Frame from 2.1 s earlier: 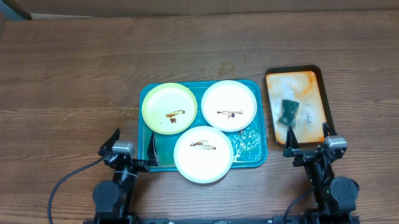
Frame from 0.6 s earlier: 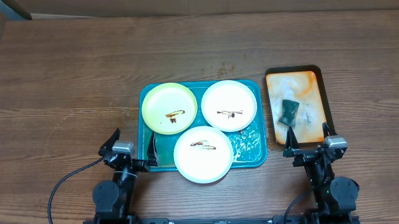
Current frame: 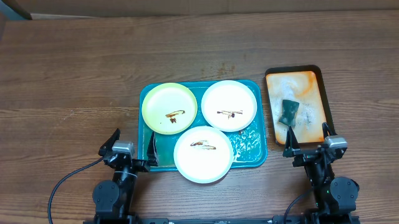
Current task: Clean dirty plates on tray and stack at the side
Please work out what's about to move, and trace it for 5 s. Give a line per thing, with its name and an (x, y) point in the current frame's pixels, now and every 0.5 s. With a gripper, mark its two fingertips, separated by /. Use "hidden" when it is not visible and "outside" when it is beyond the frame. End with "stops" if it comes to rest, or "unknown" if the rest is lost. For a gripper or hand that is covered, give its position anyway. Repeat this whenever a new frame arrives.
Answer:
robot's left gripper: (120, 130)/(153, 133) (123, 139)/(154, 140) (120, 139)/(153, 137) (144, 143)/(175, 148) (160, 152)/(187, 155) (169, 163)/(182, 162) (178, 162)/(178, 162) (178, 149)/(178, 149) (175, 149)/(177, 149) stops
robot's right gripper: (290, 127)/(323, 125) (288, 130)/(316, 132) (291, 127)/(320, 135) (289, 118)/(320, 126) (288, 120)/(319, 129) (287, 121)/(317, 129) (287, 120)/(317, 129) (288, 116)/(317, 124) (285, 106)/(306, 111) (282, 111)/(298, 116) (284, 115)/(294, 118)

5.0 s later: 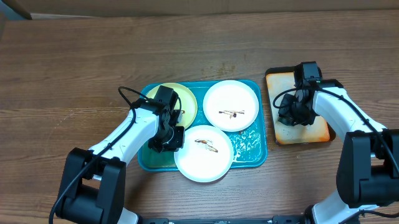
white plate: (203, 154) (203, 154) (203, 154) (203, 154) (205, 153) (205, 153) (206, 153) (206, 153) (202, 153) (189, 143) (186, 133)
green and yellow sponge: (288, 113) (287, 113) (280, 111) (259, 110) (210, 124) (199, 138) (210, 141) (221, 144) (241, 129) (286, 116) (301, 113)
robot's left gripper: (174, 149)/(177, 149) (173, 149)/(178, 149) (174, 150)/(177, 150) (176, 151)/(176, 151) (177, 151)/(178, 151) (178, 151)/(178, 151) (179, 152)/(179, 152) (179, 153)/(179, 153) (174, 152)/(174, 152) (157, 143)/(158, 143) (152, 126)/(152, 126)
robot's right gripper: (284, 115)/(294, 118) (288, 119)/(289, 119) (291, 121)/(291, 121) (259, 113)/(259, 113) (212, 129)/(213, 129) (197, 143)/(197, 143) (208, 149)/(208, 149) (228, 151)/(229, 151) (243, 121)/(243, 121) (297, 115)/(297, 115) (305, 112)/(305, 112)

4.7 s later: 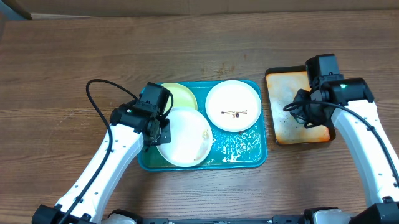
white plate: (184, 137) (188, 131) (192, 125) (196, 119) (170, 115) (124, 113) (97, 117) (97, 121) (97, 124) stops
robot's left gripper: (155, 136)/(155, 136) (159, 120)/(159, 120) (178, 113)/(178, 113) (181, 111)/(181, 111) (141, 110)/(142, 110) (90, 123)/(90, 123) (71, 138)/(71, 138) (82, 125)/(93, 115) (133, 86)/(148, 85) (144, 86)/(160, 89) (146, 92)/(161, 94)

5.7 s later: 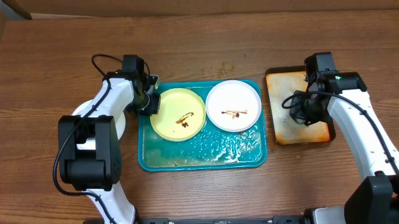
yellow-green plate: (178, 114) (177, 130) (178, 135) (179, 135) (180, 135) (181, 134) stops
green and yellow sponge: (300, 112) (296, 103) (292, 111) (293, 110) (295, 105) (297, 100) (235, 101) (187, 129) (187, 136) (192, 125) (197, 118)
robot's left gripper: (153, 113)/(153, 113) (151, 138)/(151, 138) (151, 143)/(151, 143) (154, 142)/(154, 142) stops
robot's right gripper: (302, 115)/(302, 115) (297, 100)/(297, 100) (294, 116)/(294, 116) (291, 119)/(291, 119) (300, 96)/(300, 96) (299, 98)/(299, 98) (237, 101)/(237, 101) (188, 132)/(188, 132) (187, 141)/(187, 141) (197, 123)/(197, 123) (201, 111)/(201, 111)

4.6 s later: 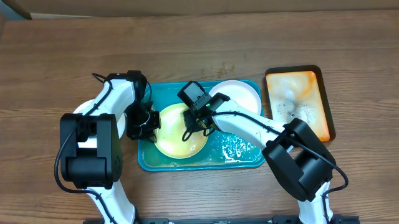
yellow-green plate: (181, 131) (181, 132) (181, 134) (167, 120) (153, 106) (163, 96) (166, 89) (170, 88) (175, 88) (181, 91) (163, 107)
green and yellow sponge: (193, 123) (198, 116) (216, 113) (266, 102) (315, 92) (306, 105) (302, 111) (302, 111) (302, 111) (302, 111) (295, 115)
robot's left gripper: (155, 142)/(155, 142) (155, 142)/(155, 142) (154, 142)/(154, 142) (142, 119)/(143, 119) (128, 109)/(128, 109) (143, 97)/(143, 97) (148, 92)/(148, 92) (153, 90)/(153, 90) (159, 86)/(159, 86) (163, 88)/(163, 88) (138, 102)/(138, 102)
robot's right gripper: (197, 121)/(197, 121) (203, 110)/(203, 110) (226, 107)/(226, 107) (279, 97)/(279, 97) (316, 94)/(316, 94) (306, 110)/(306, 110) (305, 113)/(305, 113) (305, 113)/(305, 113) (305, 113)/(305, 113) (304, 114)/(304, 114) (297, 109)/(298, 109)

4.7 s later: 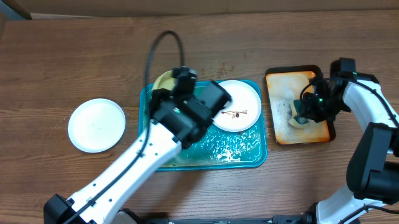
yellow-green plate: (168, 96) (159, 114) (146, 109) (125, 107) (105, 105) (80, 114) (90, 126) (98, 124) stops
robot's left gripper: (151, 94)/(151, 94) (129, 107)/(130, 107) (116, 109)/(116, 109) (118, 108)/(118, 108) (73, 115)/(73, 115) (54, 123)/(54, 123) (58, 127)/(68, 118) (134, 92)/(148, 88) (190, 77)/(206, 81) (204, 85)/(218, 89) (207, 99)/(207, 99)
robot's right gripper: (300, 115)/(300, 115) (295, 115)/(295, 115) (295, 117)/(295, 117) (295, 111)/(295, 111) (293, 117)/(293, 117) (293, 117)/(293, 117) (293, 117)/(293, 117) (293, 117)/(293, 117) (297, 105)/(297, 105) (295, 118)/(295, 118) (294, 121)/(295, 121)

